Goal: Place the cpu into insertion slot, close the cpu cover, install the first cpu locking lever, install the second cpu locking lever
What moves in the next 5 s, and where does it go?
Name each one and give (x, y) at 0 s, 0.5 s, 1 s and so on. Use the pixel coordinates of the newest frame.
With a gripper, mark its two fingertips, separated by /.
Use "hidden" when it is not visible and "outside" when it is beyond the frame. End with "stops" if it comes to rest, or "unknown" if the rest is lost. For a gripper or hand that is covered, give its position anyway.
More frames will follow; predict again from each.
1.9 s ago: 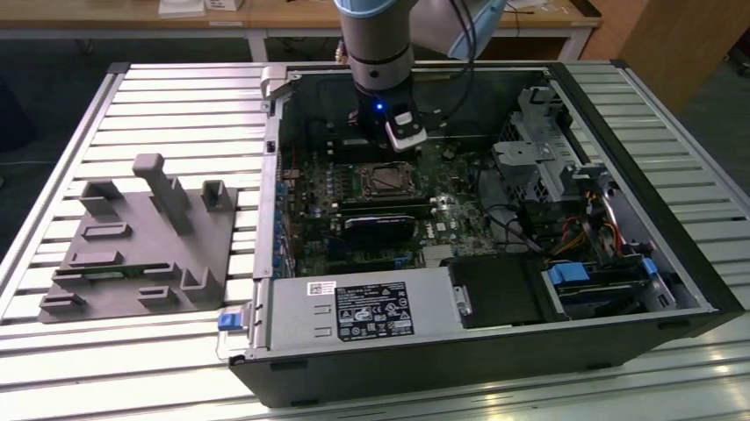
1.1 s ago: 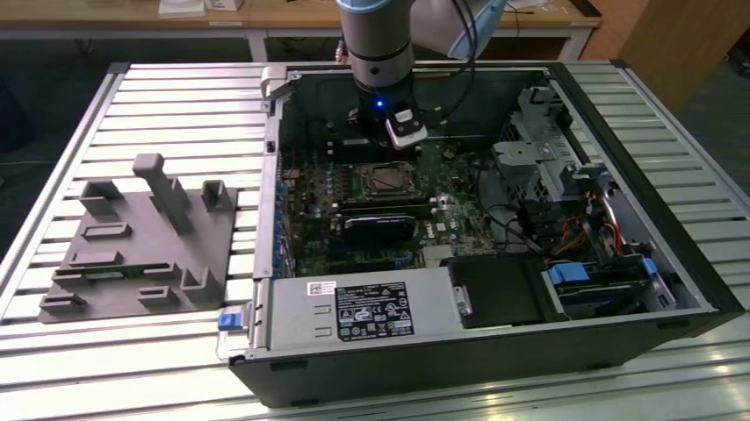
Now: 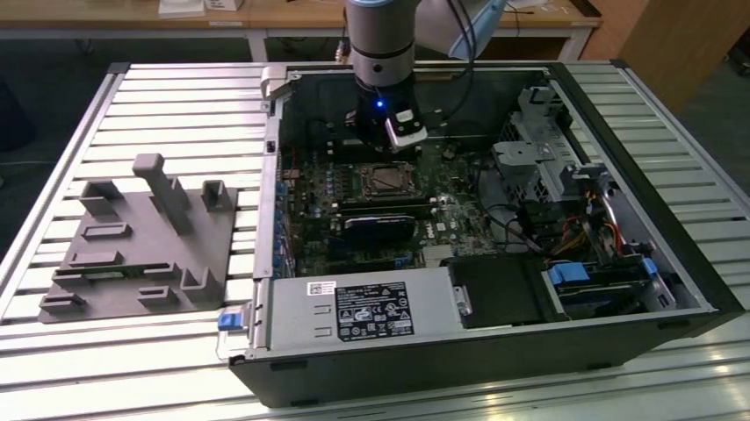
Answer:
gripper: (388, 164)/(388, 164) (389, 171)/(389, 171) (390, 179)/(390, 179) (391, 182)/(391, 182) (391, 182)/(391, 182) (391, 179)/(391, 179) (392, 174)/(392, 174) stops

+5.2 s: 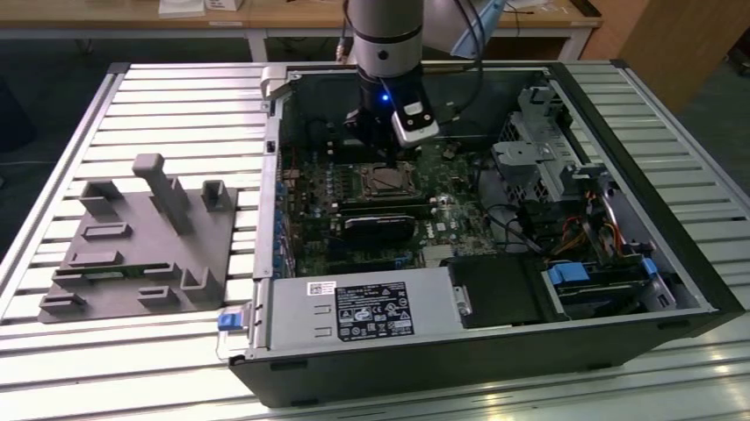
gripper: (393, 170)/(392, 170) (393, 168)/(393, 168) (393, 168)/(393, 168) (393, 170)/(393, 170) (394, 172)/(393, 172) (394, 174)/(394, 174) (395, 176)/(394, 176) (395, 177)/(394, 177) (395, 179)/(395, 179) (396, 182)/(395, 182) (396, 185)/(396, 185)

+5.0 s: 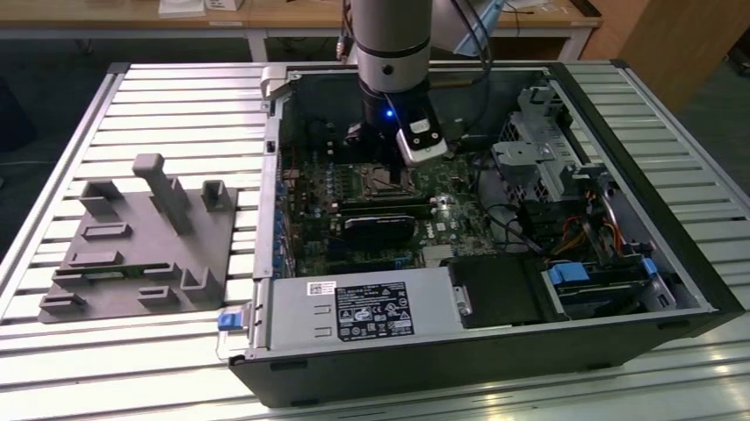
gripper: (396, 185)/(396, 185) (394, 188)/(393, 188) (388, 190)/(387, 190) (384, 190)/(384, 190) (384, 190)/(383, 190) (382, 193)/(382, 193) stops

